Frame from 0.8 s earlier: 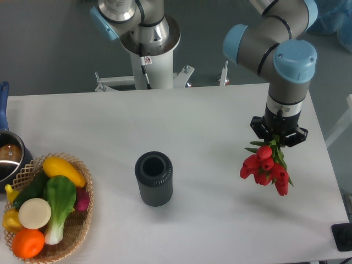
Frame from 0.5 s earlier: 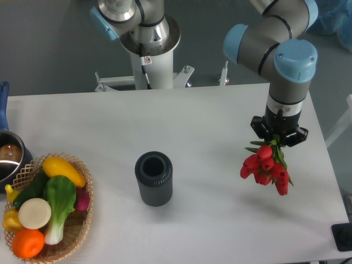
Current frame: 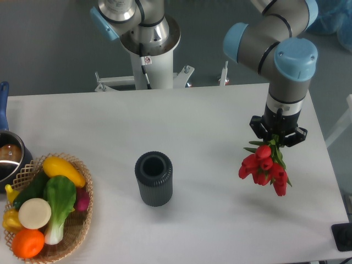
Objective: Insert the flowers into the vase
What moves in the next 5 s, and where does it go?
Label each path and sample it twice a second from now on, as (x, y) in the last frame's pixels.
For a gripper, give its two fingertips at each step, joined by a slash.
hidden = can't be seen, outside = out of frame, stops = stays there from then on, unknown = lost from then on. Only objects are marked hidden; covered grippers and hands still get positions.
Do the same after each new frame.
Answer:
red tulip bouquet: (266, 164) (250, 166) (235, 167) (220, 168) (210, 141) (185, 132) (162, 141) (148, 154) (149, 164) (146, 171) (141, 171)
gripper: (273, 147)/(273, 147) (259, 160)/(259, 160) (240, 167)/(240, 167) (218, 164)/(218, 164) (207, 143)/(207, 143) (186, 135)/(186, 135) (154, 142)/(154, 142) (146, 153)/(146, 153) (149, 162)/(149, 162) (146, 169)/(146, 169) (144, 169)/(144, 169)

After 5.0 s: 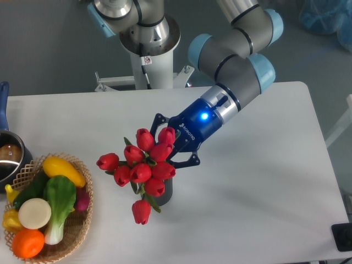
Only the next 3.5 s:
red tulip bouquet: (141, 171) (148, 169) (155, 167) (161, 164) (168, 161) (174, 158) (178, 156) (178, 156)
dark gray ribbed vase: (154, 179) (159, 176) (164, 174) (169, 171) (171, 172) (173, 173) stops
gripper: (144, 169)/(144, 169) (143, 166)/(143, 166) (153, 167)/(153, 167) (172, 173)/(158, 159) (193, 166)/(166, 143) (205, 156)/(177, 136) (238, 144)/(207, 130) (283, 124)/(249, 116)

